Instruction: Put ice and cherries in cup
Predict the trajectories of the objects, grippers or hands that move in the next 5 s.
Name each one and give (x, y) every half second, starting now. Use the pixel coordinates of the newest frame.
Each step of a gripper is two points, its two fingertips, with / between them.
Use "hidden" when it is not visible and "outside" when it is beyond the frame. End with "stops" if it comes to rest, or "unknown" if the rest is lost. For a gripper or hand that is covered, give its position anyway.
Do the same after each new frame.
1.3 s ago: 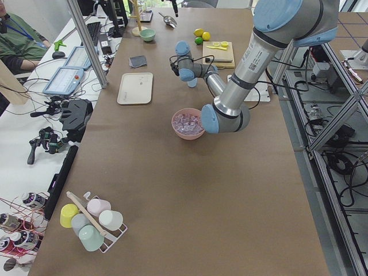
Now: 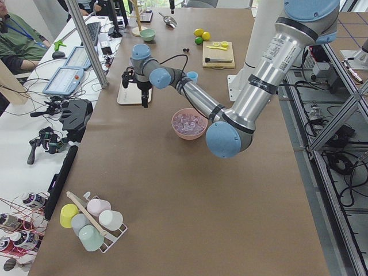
robot's left gripper: (145, 110)/(147, 98) (139, 143)/(146, 130) (140, 149)/(147, 136) stops
robot's right gripper: (173, 13)/(172, 8) (175, 24)/(175, 19) (177, 41)/(178, 35) (181, 50)/(182, 43) (184, 50)/(185, 44) (187, 52)/(187, 46) (189, 51)/(189, 47) (190, 51)/(190, 49) (189, 50)/(189, 49) (185, 49)/(185, 48) (184, 51)/(184, 51)

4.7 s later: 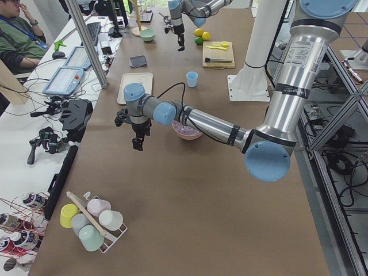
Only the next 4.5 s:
dark cherries: (181, 49) (182, 56) (185, 62) (188, 69) (192, 75) hidden hidden hidden hidden hidden
robot's left gripper: (141, 150)/(148, 136) (142, 149)/(149, 135) (142, 149)/(149, 135) (142, 149)/(149, 136) (142, 150)/(149, 136) (142, 149)/(149, 136) (141, 154)/(147, 140) (135, 175)/(140, 158) (131, 197)/(138, 178) (131, 199)/(138, 179)
robot's right gripper: (183, 49)/(184, 49) (184, 53)/(184, 53) (187, 63)/(187, 62) (193, 70)/(193, 69) (195, 71)/(195, 70) (189, 70)/(191, 67) (173, 57)/(177, 54) (169, 40)/(172, 36) (172, 18)/(172, 12) outside

